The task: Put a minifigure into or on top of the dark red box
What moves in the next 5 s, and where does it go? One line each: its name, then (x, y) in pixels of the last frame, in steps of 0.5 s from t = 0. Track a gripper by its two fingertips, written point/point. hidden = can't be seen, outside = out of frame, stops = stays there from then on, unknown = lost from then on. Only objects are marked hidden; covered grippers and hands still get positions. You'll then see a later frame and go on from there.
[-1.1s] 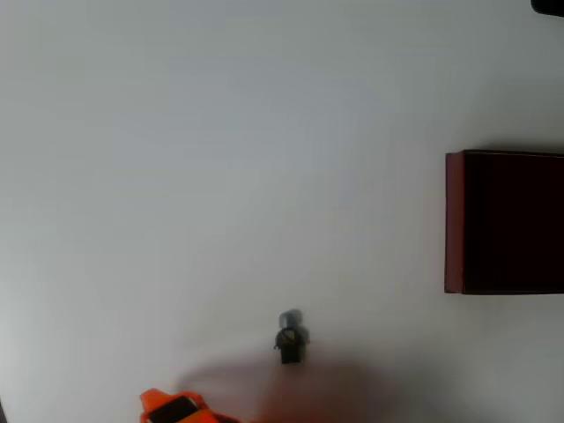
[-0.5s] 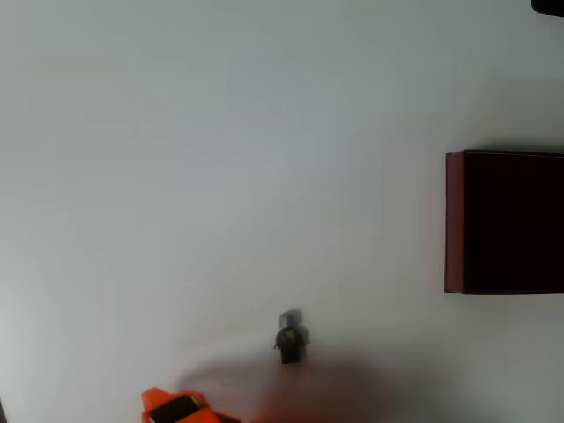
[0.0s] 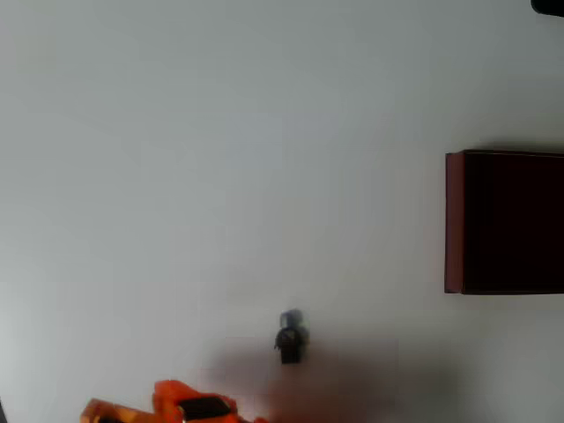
orange robot gripper: (156, 393)/(159, 382) (241, 339)/(246, 333) (260, 335)/(275, 331) (279, 331)/(305, 330) (273, 334)/(307, 334) (272, 338)/(308, 337) (274, 340)/(308, 339) (275, 341)/(307, 340) (278, 339)/(305, 339) stops

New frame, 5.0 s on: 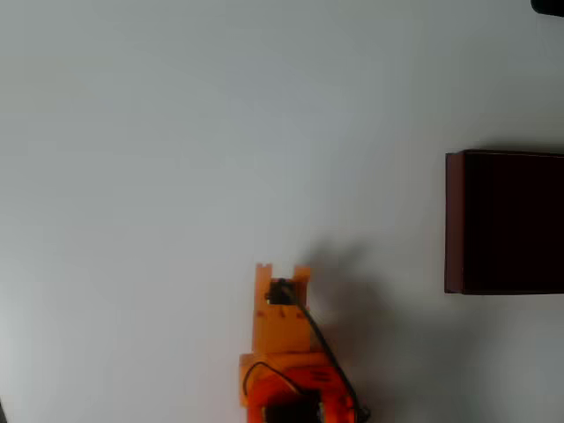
orange robot gripper: (279, 339)/(301, 339) (339, 310)/(361, 306) (457, 254)/(481, 246) (486, 228)/(515, 214) (394, 252)/(422, 233) (213, 324)/(226, 314) (124, 370)/(130, 363) (123, 373)/(131, 367) (141, 358)/(152, 352) outside (104, 421)/(109, 419)

